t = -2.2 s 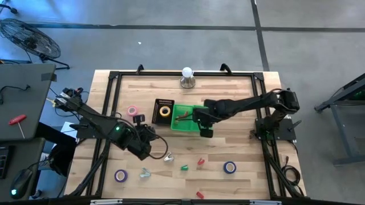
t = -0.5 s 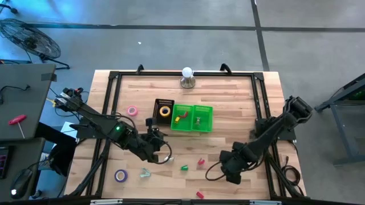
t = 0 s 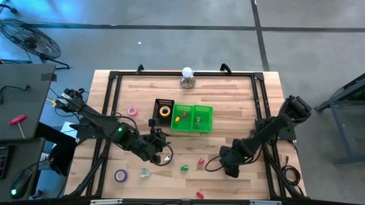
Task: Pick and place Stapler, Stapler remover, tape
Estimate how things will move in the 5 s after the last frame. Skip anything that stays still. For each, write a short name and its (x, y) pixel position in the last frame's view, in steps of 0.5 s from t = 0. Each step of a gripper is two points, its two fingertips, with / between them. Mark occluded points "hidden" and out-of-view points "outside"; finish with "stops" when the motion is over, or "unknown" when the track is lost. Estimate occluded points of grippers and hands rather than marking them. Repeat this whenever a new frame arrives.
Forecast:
blue tape roll: hidden hidden hidden (200, 146) (200, 141) (199, 143) (199, 146) (199, 147) (194, 140) (177, 120) (164, 106)
robot's left gripper: (171, 136)/(171, 142) (173, 135)/(173, 141) (175, 137)/(175, 142) (186, 141)/(186, 147) (194, 150)/(194, 156) (196, 146)/(196, 152) (201, 148)/(201, 154) (202, 152)/(201, 153) (200, 148)/(200, 149) (178, 121)/(179, 122) (164, 111)/(164, 112)
robot's right gripper: (231, 166)/(233, 158) (231, 159)/(231, 156) (215, 149)/(215, 148) (201, 142)/(201, 140) (200, 135)/(200, 134) (201, 139)/(201, 137) (198, 141)/(199, 139) (197, 142)/(198, 140) (203, 142)/(206, 137) (212, 148)/(216, 143) (212, 148)/(216, 143)

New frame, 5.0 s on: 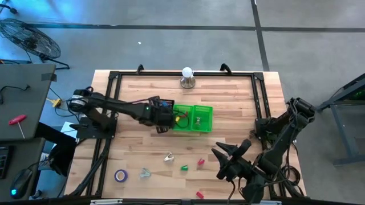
robot's left gripper: (164, 111)/(164, 112) (160, 110)/(161, 113) (163, 117)/(164, 120) (163, 143)/(164, 146) (164, 152)/(165, 156) (167, 154)/(169, 162) (170, 153)/(172, 163) (170, 151)/(172, 161) (170, 147)/(172, 158) (164, 143)/(166, 154) (164, 145)/(167, 155)

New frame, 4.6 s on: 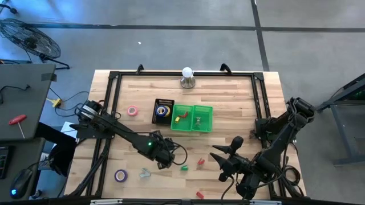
white staple remover: hidden hidden hidden hidden hidden (185, 146) (187, 148) (189, 151) (192, 154) stops
robot's left gripper: (164, 143)/(167, 154) (165, 146)/(168, 156) (166, 146)/(169, 157) (167, 148)/(170, 157) (168, 151)/(169, 154) (179, 143)/(180, 147) (189, 145)/(189, 149) (192, 149)/(192, 152) (195, 152)/(194, 156) stops
robot's right gripper: (211, 152)/(213, 146) (210, 153)/(213, 146) (210, 153)/(213, 147) (211, 153)/(213, 147) (211, 153)/(213, 147) (210, 154)/(212, 147) (205, 168)/(205, 160) (198, 167)/(198, 154) (195, 163)/(195, 150) (195, 163)/(195, 150) (193, 162)/(193, 153)

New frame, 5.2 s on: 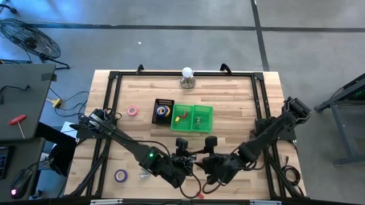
white staple remover: (192, 157) (192, 157) (192, 157) (192, 157) (193, 153) (201, 135) hidden hidden hidden hidden hidden
robot's left gripper: (194, 152)/(194, 156) (194, 152)/(193, 156) (194, 152)/(193, 156) (194, 152)/(193, 156) (194, 149)/(193, 161) (188, 141)/(190, 151) (185, 137)/(187, 148) (179, 137)/(179, 148) (175, 138)/(175, 148) (171, 137)/(172, 148) (169, 143)/(170, 154)
robot's right gripper: (195, 163)/(194, 153) (196, 165)/(195, 155) (194, 163)/(194, 153) (194, 159)/(194, 155) (194, 158)/(194, 155) (205, 136)/(206, 133) (204, 125)/(205, 122) (201, 123)/(204, 117) (197, 133)/(200, 124) (204, 162)/(200, 153) (203, 165)/(200, 158)

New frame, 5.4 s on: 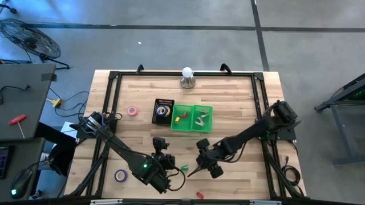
robot's left gripper: (169, 143)/(170, 154) (169, 144)/(170, 154) (166, 138)/(167, 148) (161, 137)/(163, 148) (160, 139)/(162, 149) (160, 139)/(162, 149) (160, 138)/(163, 149) (164, 144)/(165, 156) (172, 148)/(172, 160) (182, 153)/(181, 164) (185, 158)/(183, 169)
robot's right gripper: (203, 166)/(200, 159) (203, 164)/(200, 159) (196, 152)/(196, 151) (184, 125)/(183, 123) (182, 122)/(182, 116) (183, 125)/(185, 116) (204, 136)/(205, 128) (216, 150)/(218, 141) (228, 147)/(230, 139) stops

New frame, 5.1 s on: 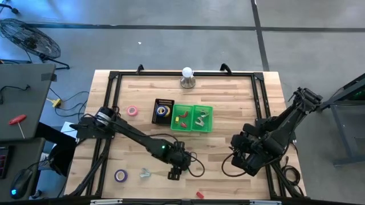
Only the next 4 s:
robot's left gripper: (184, 158)/(183, 169) (185, 161)/(183, 172) (186, 160)/(184, 171) (184, 160)/(184, 171) (183, 160)/(183, 163) (185, 146)/(185, 148) (184, 113)/(185, 115) (186, 110)/(186, 112) (181, 111)/(183, 115)
robot's right gripper: (229, 146)/(232, 138) (231, 148)/(233, 141) (226, 156)/(228, 148) (222, 161)/(224, 153) (221, 167)/(222, 159) (219, 176)/(219, 167) (221, 181)/(220, 172) (220, 184)/(220, 174) (218, 181)/(217, 172)

